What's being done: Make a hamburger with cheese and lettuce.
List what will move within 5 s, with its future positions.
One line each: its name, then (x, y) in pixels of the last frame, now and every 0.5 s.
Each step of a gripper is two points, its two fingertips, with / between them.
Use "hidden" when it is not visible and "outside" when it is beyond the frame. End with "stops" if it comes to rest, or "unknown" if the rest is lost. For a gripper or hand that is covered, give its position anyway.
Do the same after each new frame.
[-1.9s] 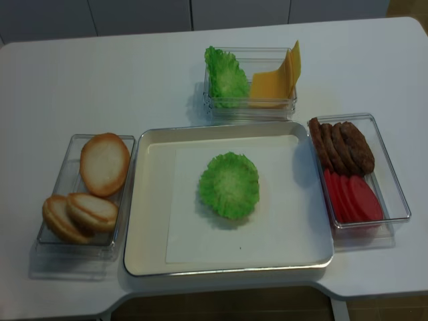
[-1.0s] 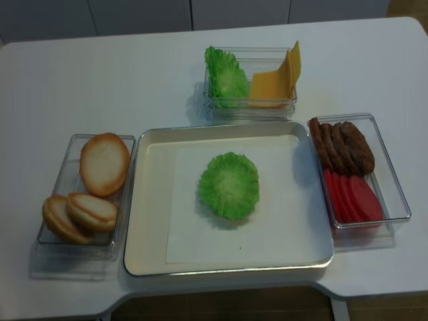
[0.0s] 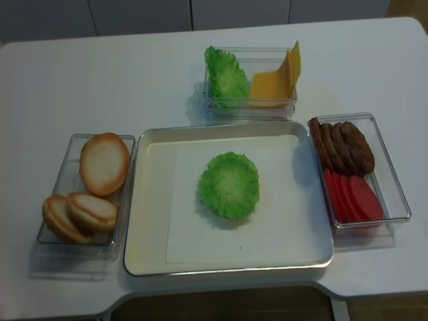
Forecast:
black robot gripper: outside outside outside outside (379, 138)/(405, 132) (322, 174)/(349, 167) (321, 182)/(347, 175) (320, 191)/(345, 183) (321, 194)/(342, 187) (325, 192)/(339, 187) (326, 192)/(337, 187)

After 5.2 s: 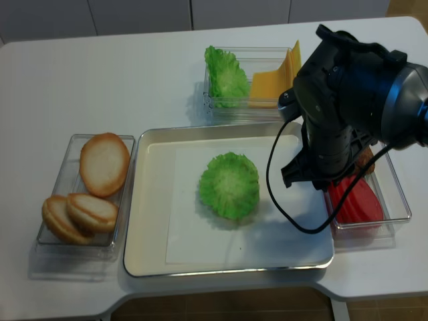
red tomato slice: (335, 195) (336, 195) (337, 193) (341, 189) (346, 181) (351, 172) (319, 160) (282, 147) (245, 135) (240, 143) (238, 151)
black robot gripper: (326, 192)/(337, 187) (328, 189)/(334, 187) (330, 187)/(336, 185) (334, 180)/(341, 178) (340, 169)/(347, 167) (345, 158)/(352, 156) (312, 149)/(319, 146) (275, 140)/(281, 137) (237, 131)/(243, 127) (231, 139)/(237, 135) (228, 147)/(234, 142)

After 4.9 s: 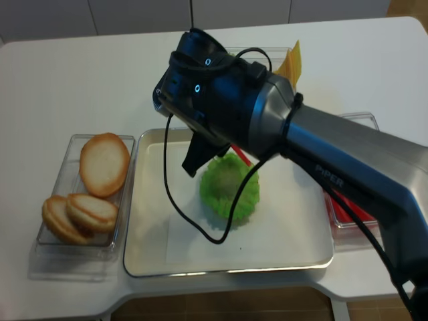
red tomato slice: (237, 150) (239, 155) (236, 163) (235, 170) (234, 175) (233, 179) stops
black robot gripper: (228, 146)/(234, 142) (229, 151)/(235, 146) (226, 160)/(232, 155) (222, 171)/(230, 162) (217, 180)/(230, 165) (212, 190)/(231, 168) (270, 133)/(290, 120) (356, 68)/(378, 66) (393, 72)/(417, 73) (411, 109)/(427, 111) outside

